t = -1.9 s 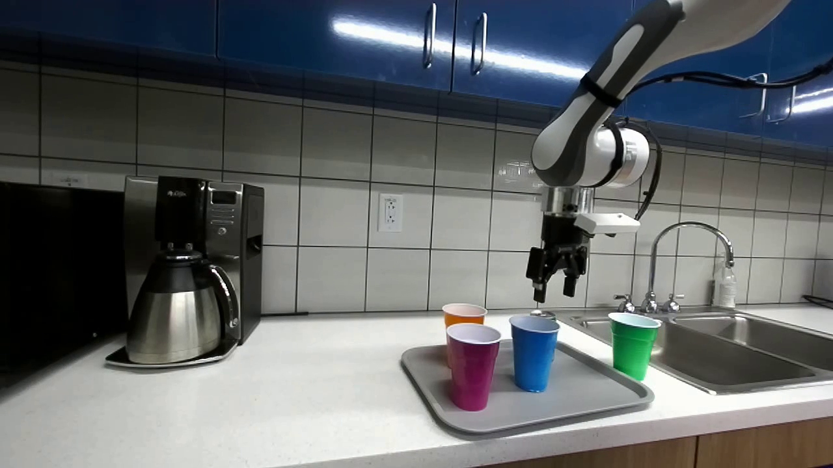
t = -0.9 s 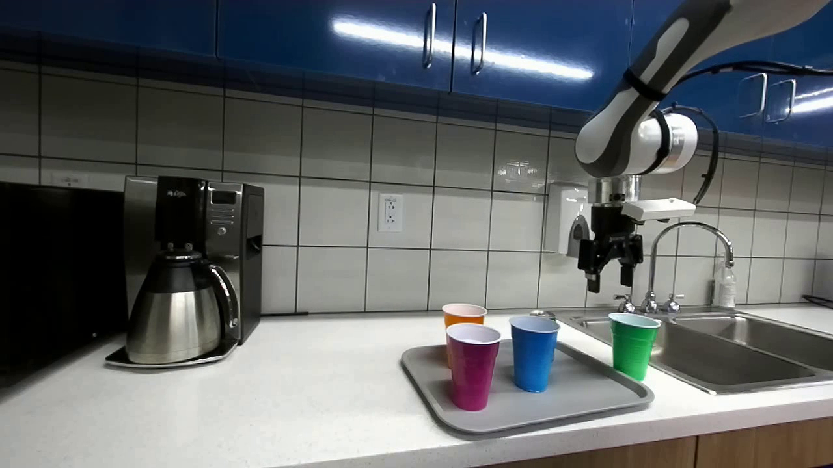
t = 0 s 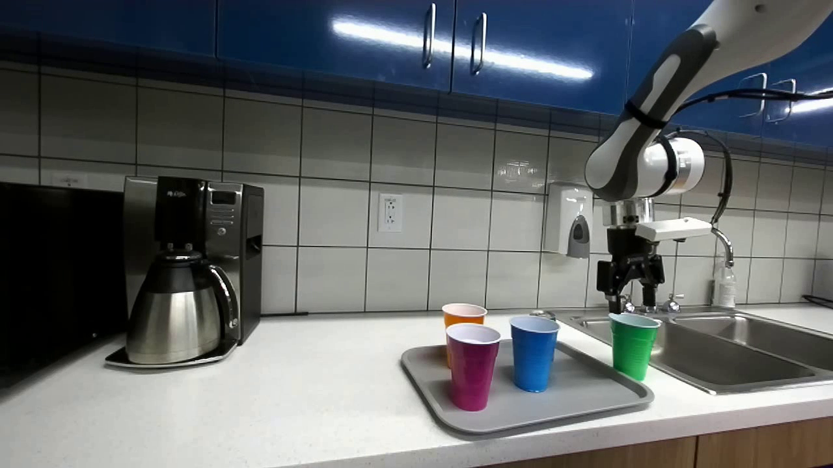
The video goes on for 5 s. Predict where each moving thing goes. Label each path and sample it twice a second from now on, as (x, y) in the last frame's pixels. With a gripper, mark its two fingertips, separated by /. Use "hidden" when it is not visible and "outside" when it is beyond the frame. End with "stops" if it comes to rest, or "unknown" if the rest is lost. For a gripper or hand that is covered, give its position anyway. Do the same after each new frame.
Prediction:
green plastic cup: (633, 346) (633, 346) (633, 346) (633, 346) (633, 346) (633, 346) (633, 346) (632, 345) (622, 334) (612, 323) (601, 321)
gripper: (647, 306)/(618, 314) (639, 320)/(609, 328) (621, 328)/(591, 337) (620, 329)/(589, 338) (627, 329)/(596, 337) (629, 329)/(599, 337) (622, 335)/(610, 339) (620, 334)/(618, 334) (615, 308)/(614, 309) (607, 298)/(606, 298) (588, 312)/(587, 313)

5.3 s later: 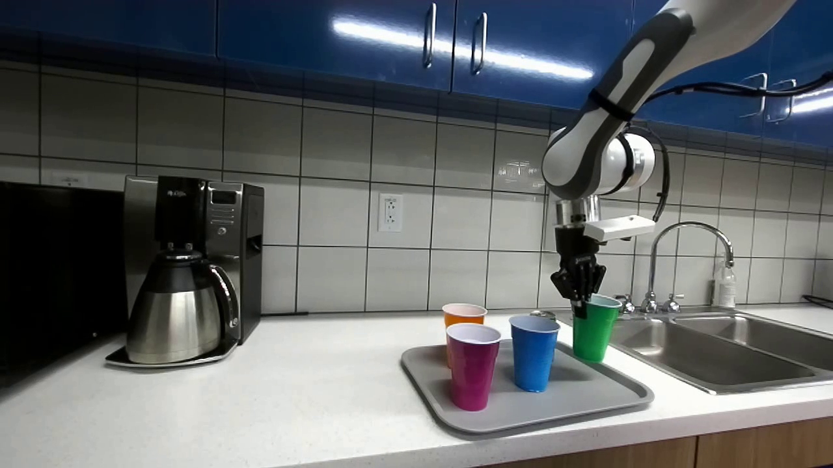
green plastic cup: (594, 328) (596, 335) (595, 337) (599, 338) (602, 342) (603, 347) stops
gripper: (583, 317)/(582, 317) (586, 323)/(585, 324) (588, 325)/(587, 326) (594, 327)/(594, 328) (597, 331)/(597, 332) (599, 333)/(598, 335) (602, 325)/(597, 337) (602, 319)/(594, 334) (601, 304)/(593, 319) (602, 280)/(592, 295) (610, 264)/(599, 279)

